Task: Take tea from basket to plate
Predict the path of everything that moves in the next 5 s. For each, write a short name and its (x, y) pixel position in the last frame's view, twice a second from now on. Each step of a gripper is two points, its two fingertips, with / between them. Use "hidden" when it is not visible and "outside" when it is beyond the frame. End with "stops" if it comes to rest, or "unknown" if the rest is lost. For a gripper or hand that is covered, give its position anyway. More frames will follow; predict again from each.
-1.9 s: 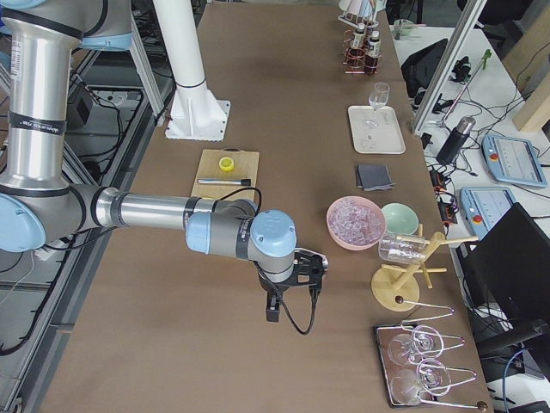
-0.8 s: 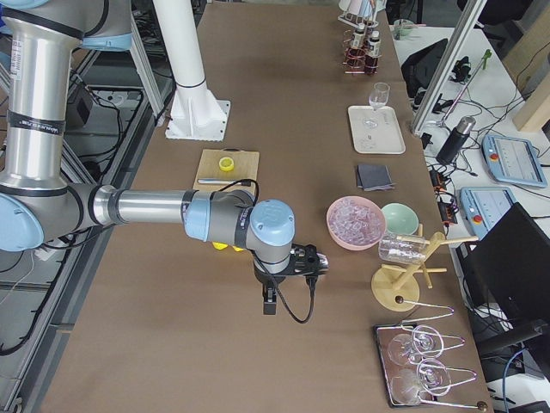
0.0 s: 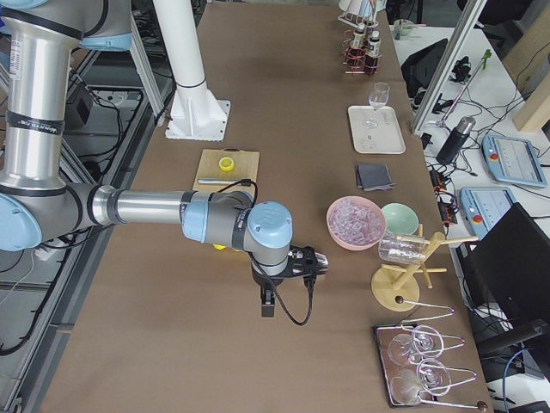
robot's left gripper: outside/(310, 0) outside/(311, 0) outside/(311, 0) outside/(310, 0) outside/(311, 0) outside/(311, 0) outside/(312, 0) outside outside outside outside

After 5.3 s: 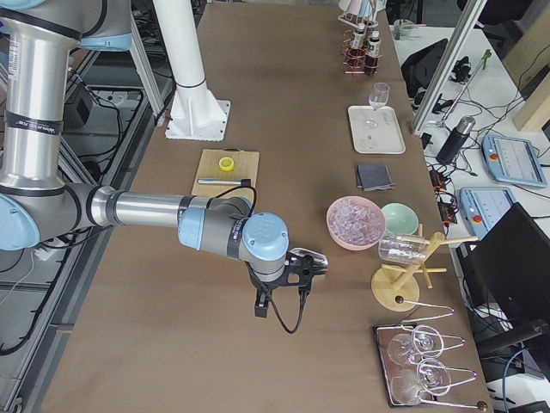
copper wire basket: (361, 50) (361, 50) (361, 50) (361, 50) (360, 48) (358, 45) (356, 42) (348, 35) (337, 29) (326, 45) (315, 64)
tea bottle: (372, 53) (372, 53) (372, 53) (372, 53) (372, 52) (371, 48) (370, 45) (362, 39) (351, 34) (339, 50) (328, 70)
tea bottle: (356, 47) (356, 47) (356, 47) (356, 47) (354, 45) (352, 41) (349, 37) (340, 30) (329, 25) (318, 41) (307, 60)
tea bottle: (368, 40) (368, 40) (368, 40) (368, 40) (367, 38) (364, 35) (362, 32) (353, 26) (342, 22) (334, 35) (326, 51)
robot's left gripper: outside outside outside/(360, 1) (376, 3)/(360, 5) (372, 8)/(362, 8) (370, 6)/(366, 7) outside outside outside outside (323, 19)/(318, 18)
robot's right gripper: (270, 275)/(264, 308) (269, 278)/(262, 311) (268, 279)/(262, 312) (268, 280)/(262, 312) (267, 280)/(261, 313) (267, 279)/(260, 312) (267, 280)/(260, 313) (267, 280)/(260, 313) (266, 281)/(259, 314) (266, 284)/(259, 317) (282, 265)/(284, 295)

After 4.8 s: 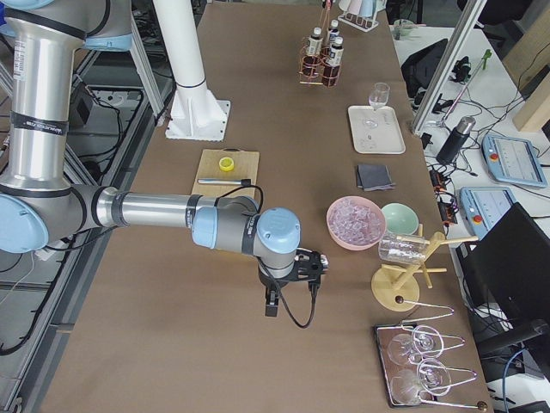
copper wire basket: (320, 57) (310, 72) (299, 88) (295, 95) (292, 102) (291, 105) stops
tea bottle: (333, 63) (322, 79) (312, 95) (308, 103) (304, 109) (301, 112) stops
tea bottle: (312, 53) (301, 69) (291, 84) (287, 91) (284, 97) (283, 101) stops
tea bottle: (330, 45) (320, 59) (310, 73) (307, 79) (305, 85) (303, 88) stops
robot's left gripper: (328, 11)/(323, 10) (315, 29)/(310, 28) (304, 43)/(299, 42) (295, 55)/(290, 54) (295, 59)/(290, 58) (297, 61)/(292, 60) stops
robot's right gripper: (274, 277)/(272, 309) (297, 243)/(299, 270) (320, 201)/(319, 225) (315, 183)/(313, 206) (316, 152)/(311, 173) (307, 125)/(299, 142) (313, 107)/(305, 121) (313, 95)/(304, 109) (311, 87)/(302, 99) stops

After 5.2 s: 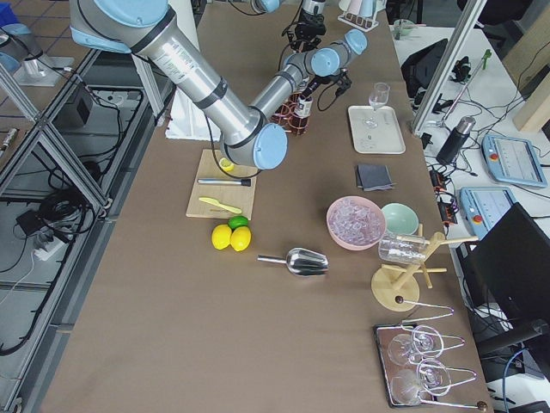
copper wire basket: (290, 107) (290, 106) (291, 106) (292, 105) (295, 99) (297, 93) (307, 76) (308, 59) (317, 47) (325, 35) (337, 35)
tea bottle: (301, 114) (308, 104) (315, 95) (324, 87) (348, 101) (371, 116) (380, 121) stops
tea bottle: (282, 103) hidden hidden hidden hidden (288, 91) (297, 74) (298, 54) (308, 43) (317, 31) (329, 31)
tea bottle: (300, 90) (300, 90) (300, 90) (300, 89) (303, 86) (306, 84) (314, 63) (314, 48) (323, 37) (332, 26) (343, 27)
robot's left gripper: (299, 62)/(295, 62) (299, 63)/(295, 62) (300, 63)/(295, 62) (300, 62)/(295, 62) (300, 60)/(295, 59) (303, 49)/(298, 49) (308, 32)/(303, 31) (314, 7)/(309, 7) outside outside outside
robot's right gripper: (308, 90)/(301, 98) (308, 93)/(304, 97) (316, 84)/(312, 88) (327, 61)/(322, 65) (350, 68)/(345, 73) (374, 93)/(371, 99) (379, 100)/(379, 106) (377, 100)/(377, 106) stops

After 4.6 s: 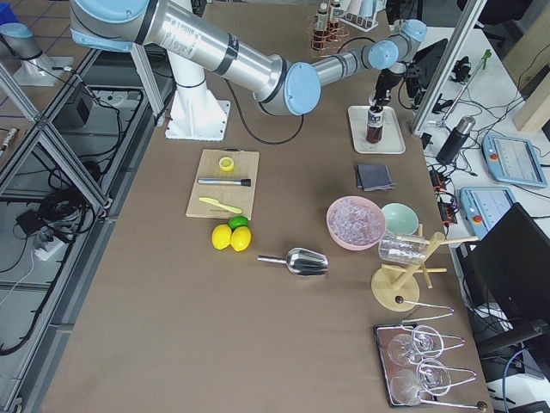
copper wire basket: (327, 32) (341, 36) (351, 40) (356, 42) (361, 44) stops
tea bottle: (320, 28) (333, 32) (343, 35) (349, 37) (354, 39) (357, 41) (355, 41) stops
tea bottle: (334, 22) (347, 29) (357, 33) (363, 35) (369, 37) (371, 38) (368, 37) stops
robot's left gripper: outside outside outside outside outside/(370, 0) (373, 1)/(369, 1) outside outside outside outside outside
robot's right gripper: (374, 104)/(375, 110) (374, 97)/(375, 106) (367, 102)/(369, 113) (344, 123)/(348, 136) (314, 173)/(320, 192) (290, 239)/(294, 266) (273, 285)/(274, 318) (273, 293)/(274, 326) (274, 292)/(274, 325) (277, 293)/(273, 326) (279, 292)/(276, 325)

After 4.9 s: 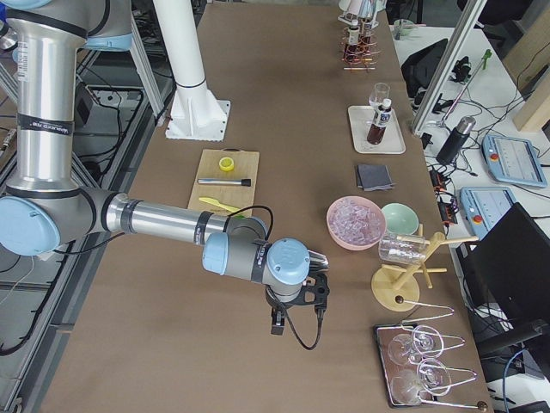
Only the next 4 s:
robot's left gripper: outside outside outside/(316, 2) outside/(309, 2) outside stops
robot's right gripper: (279, 292)/(276, 324) (283, 290)/(279, 322) (287, 283)/(283, 315) (289, 278)/(285, 311) stops

